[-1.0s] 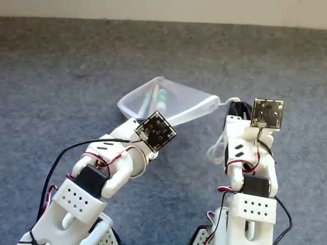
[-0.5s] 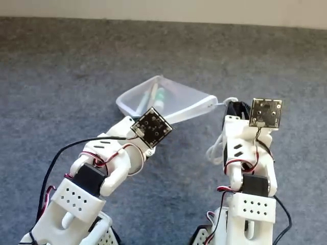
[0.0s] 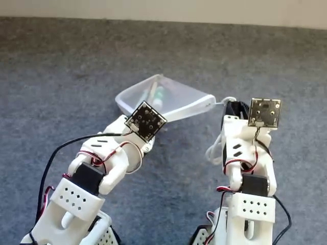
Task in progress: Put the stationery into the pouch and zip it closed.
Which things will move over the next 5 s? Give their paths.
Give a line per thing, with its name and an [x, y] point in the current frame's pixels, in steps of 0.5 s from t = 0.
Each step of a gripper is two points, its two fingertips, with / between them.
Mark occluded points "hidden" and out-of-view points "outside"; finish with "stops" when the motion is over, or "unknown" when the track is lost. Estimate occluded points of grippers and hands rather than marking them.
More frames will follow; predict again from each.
clear zip pouch: [162, 100] [162, 100] [190, 114] [196, 117] stops
green glue stick: [159, 97] [159, 96] [193, 110] [199, 112] stops
pastel blue pen: [143, 100] [143, 100] [172, 110] [178, 112] stops
beige pen: [151, 97] [151, 97] [185, 114] [192, 117] stops
left gripper: [150, 117]/[152, 119] [148, 116]/[152, 119] [126, 113]/[145, 123] [121, 114]/[138, 123] [120, 116]/[128, 119] [118, 115]/[122, 116] [117, 116]/[120, 116] [111, 111]/[114, 110] [79, 117]/[82, 116] [77, 121]/[81, 120] [79, 135]/[82, 135]
right gripper: [229, 101]/[232, 101] [230, 102]/[236, 102] [240, 115]/[253, 117] [238, 117]/[250, 119] [228, 118]/[235, 118] [219, 116]/[225, 116] [217, 117]/[223, 117] [217, 118]/[223, 118] [217, 118]/[223, 118] [208, 137]/[214, 137] [215, 151]/[220, 151]

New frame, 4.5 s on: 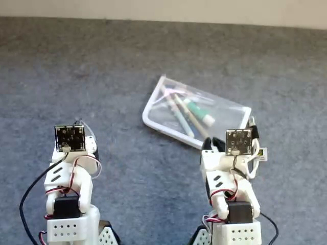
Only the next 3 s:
left gripper: [77, 121]/[81, 120] [79, 135]/[82, 135] [81, 150]/[84, 150] [86, 156]/[89, 156] [93, 157]/[96, 157] stops
right gripper: [208, 137]/[214, 137] [215, 151]/[220, 151] [222, 165]/[226, 165] [225, 170]/[228, 170] stops

